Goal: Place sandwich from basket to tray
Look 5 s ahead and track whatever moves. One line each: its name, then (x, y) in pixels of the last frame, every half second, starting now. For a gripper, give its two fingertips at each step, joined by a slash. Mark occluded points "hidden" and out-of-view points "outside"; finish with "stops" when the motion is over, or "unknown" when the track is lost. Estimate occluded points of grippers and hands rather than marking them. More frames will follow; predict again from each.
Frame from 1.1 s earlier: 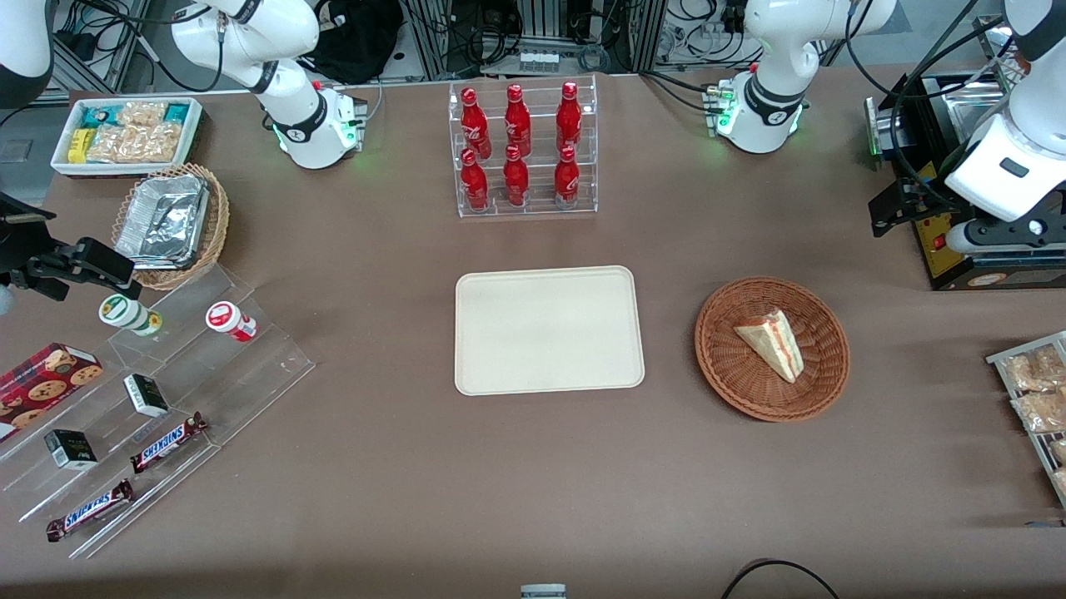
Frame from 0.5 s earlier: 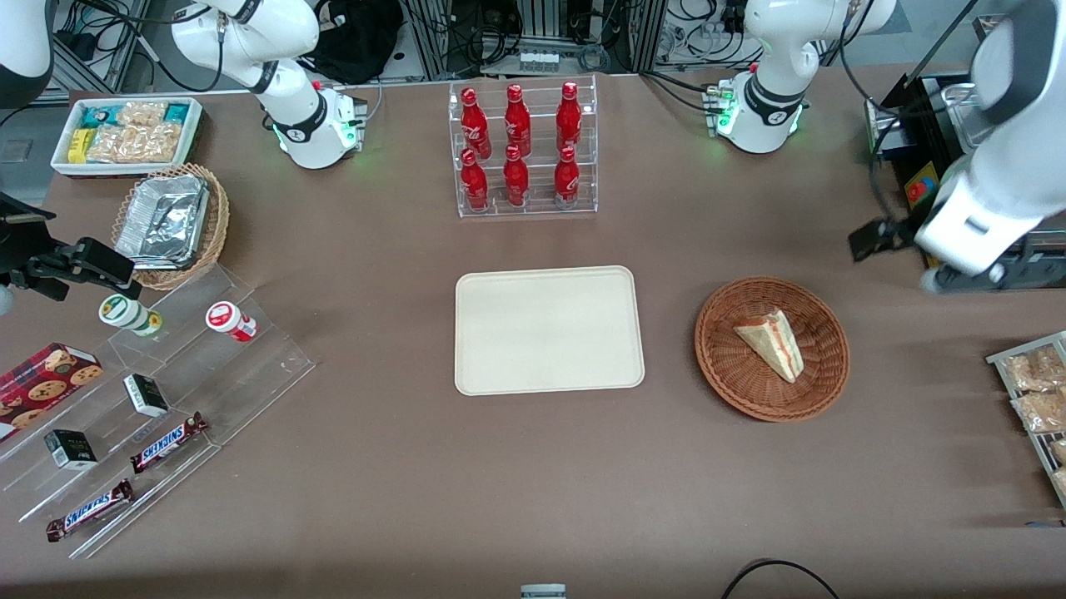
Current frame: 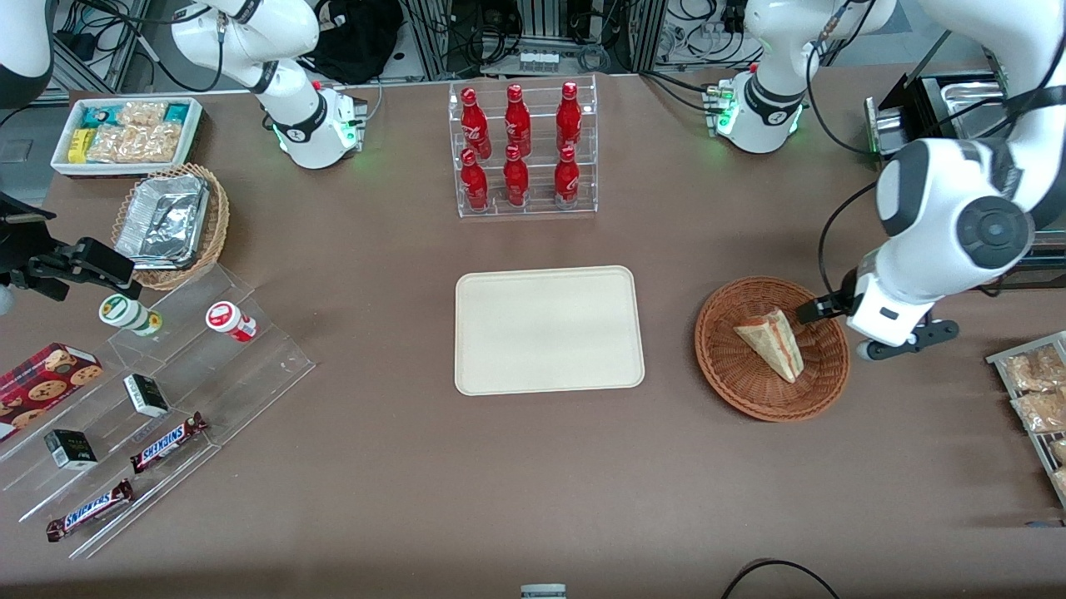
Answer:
triangular sandwich: (773, 343) (773, 343) (773, 343) (774, 349) (734, 346) (676, 340) (600, 332) (560, 317) (547, 313) stops
gripper: (804, 318)/(854, 301) (777, 329)/(810, 300) (765, 341)/(795, 312) (762, 344)/(777, 329) (780, 341)/(789, 333) (659, 307)/(667, 304) (591, 306)/(598, 304) (555, 296)/(562, 295) (543, 296)/(550, 295) (532, 301)/(555, 298) (534, 296)/(580, 284)

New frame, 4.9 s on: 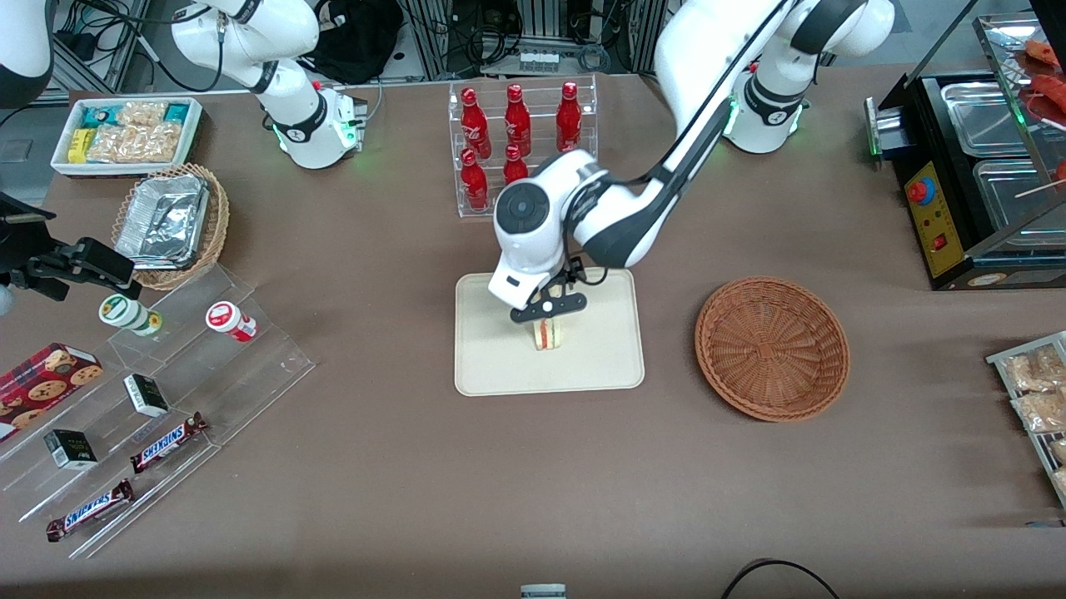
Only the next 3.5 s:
gripper: (525, 297)/(570, 286) (598, 306)/(646, 283) (735, 275)/(791, 244) (878, 214)/(943, 195) (908, 205)/(975, 194) (869, 196)/(939, 192) (869, 187)/(942, 182) (876, 215)/(949, 210)

